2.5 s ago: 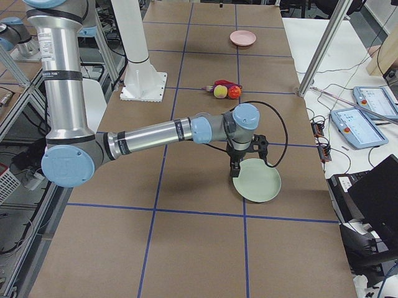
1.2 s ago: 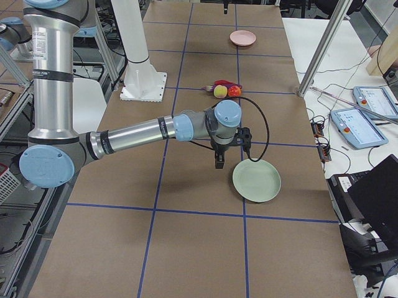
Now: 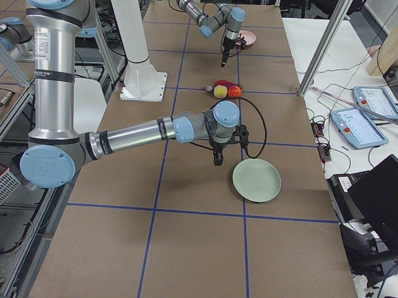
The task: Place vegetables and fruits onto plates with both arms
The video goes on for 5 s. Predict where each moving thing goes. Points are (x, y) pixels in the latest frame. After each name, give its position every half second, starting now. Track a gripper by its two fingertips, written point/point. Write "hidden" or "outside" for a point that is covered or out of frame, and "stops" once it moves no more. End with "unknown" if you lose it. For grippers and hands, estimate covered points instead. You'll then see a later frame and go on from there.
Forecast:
red chili pepper: (226, 84) (226, 84) (226, 84) (226, 84) (226, 84) (226, 84) (230, 77) (234, 69) (243, 46) (245, 36) (244, 36)
robot's left gripper: (224, 62)/(223, 68) (223, 72)/(222, 78) (224, 76)/(224, 81) (225, 77)/(224, 82) (225, 78)/(224, 83) (225, 81)/(225, 84) (225, 82)/(225, 83) (234, 67)/(235, 69) (245, 42)/(246, 43) (245, 31)/(246, 33) (244, 28)/(247, 32)
robot's right gripper: (214, 143)/(216, 162) (214, 142)/(216, 161) (214, 142)/(216, 161) (214, 142)/(216, 161) (214, 142)/(216, 161) (214, 142)/(216, 161) (214, 142)/(216, 161) (214, 142)/(217, 160) (214, 138)/(218, 157) (213, 131)/(216, 149) (216, 109)/(217, 126)

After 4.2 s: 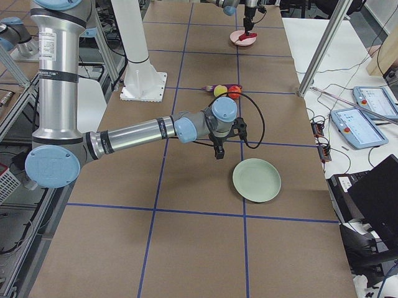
yellow peach: (220, 92) hidden hidden (220, 92) (220, 92) (220, 92) (220, 92) (221, 92) (223, 91) (225, 91) (234, 98)
red pomegranate: (234, 92) hidden hidden (234, 92) (234, 92) (234, 92) (234, 92) (234, 93) (236, 93) (237, 93) (243, 94)
robot's left gripper: (246, 35)/(248, 37) (244, 30)/(246, 33) (244, 27)/(248, 31) (243, 31)/(248, 35) (238, 39)/(242, 44) (236, 43)/(240, 47) (235, 44)/(239, 48) (235, 44)/(239, 48) (235, 45)/(239, 49) (234, 56)/(238, 61) (227, 71)/(231, 76)
robot's right gripper: (213, 137)/(217, 155) (215, 123)/(217, 140) (215, 102)/(216, 118) (212, 84)/(210, 97) (213, 78)/(210, 90) (220, 80)/(216, 92) (223, 83)/(218, 94) (221, 85)/(216, 96) (220, 87)/(217, 96) (225, 86)/(221, 95) (234, 91)/(230, 101)

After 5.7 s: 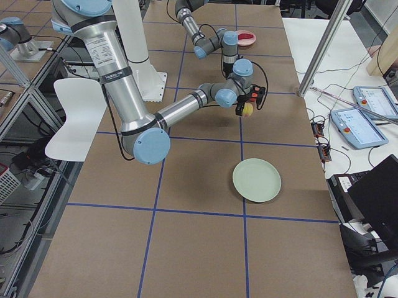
purple eggplant: hidden hidden hidden (243, 63) (242, 54) (241, 44) (240, 38) stops
yellow peach: (246, 110) (251, 128) (255, 146) (260, 164) (258, 170) (256, 176) (255, 179) stops
robot's left gripper: (228, 86)/(230, 92) (225, 89)/(225, 96) (230, 87)/(230, 90) (242, 64)/(243, 67) (249, 40)/(252, 43) (245, 36)/(248, 39) (240, 38)/(243, 41) (240, 34)/(246, 41) stops
robot's right gripper: (244, 104)/(240, 114) (246, 108)/(242, 119) (255, 129)/(253, 140) (257, 158)/(256, 169) (256, 168)/(255, 182) (258, 158)/(257, 174) (261, 139)/(260, 155) (260, 116)/(257, 130) (258, 92)/(254, 104) (257, 84)/(249, 95) (255, 86)/(245, 96)

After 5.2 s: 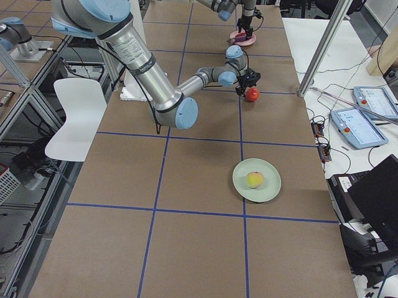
red pomegranate: (252, 94) (252, 94) (252, 94) (253, 94) (254, 93) (265, 106) (262, 132) (259, 152) (256, 160) (252, 165) (249, 166)
robot's right gripper: (255, 86)/(245, 97) (257, 88)/(247, 98) (257, 89)/(248, 99) (258, 90)/(249, 99) (259, 90)/(252, 98) (270, 105)/(264, 115) (271, 130)/(265, 141) (261, 150)/(253, 161) (256, 157)/(248, 168) (258, 152)/(248, 165) (259, 144)/(249, 158)

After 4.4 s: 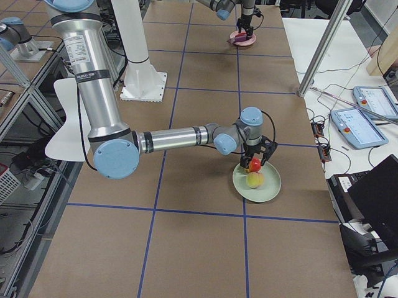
robot's left gripper: (240, 34)/(247, 40) (240, 33)/(246, 39) (234, 26)/(237, 33) (231, 13)/(232, 19) (223, 1)/(224, 6) outside/(221, 3) stops
robot's right gripper: (257, 154)/(247, 167) (259, 146)/(249, 159) (257, 145)/(250, 160) (249, 155)/(246, 174) (238, 163)/(236, 183) (233, 163)/(232, 183) (228, 165)/(229, 185) (225, 165)/(227, 185) stops

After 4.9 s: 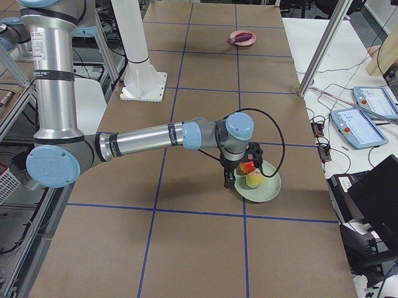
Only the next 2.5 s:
robot's right gripper: (225, 166)/(227, 186) (221, 170)/(224, 190) (216, 176)/(219, 196) (216, 176)/(219, 197) (213, 179)/(215, 199) (213, 178)/(215, 199)

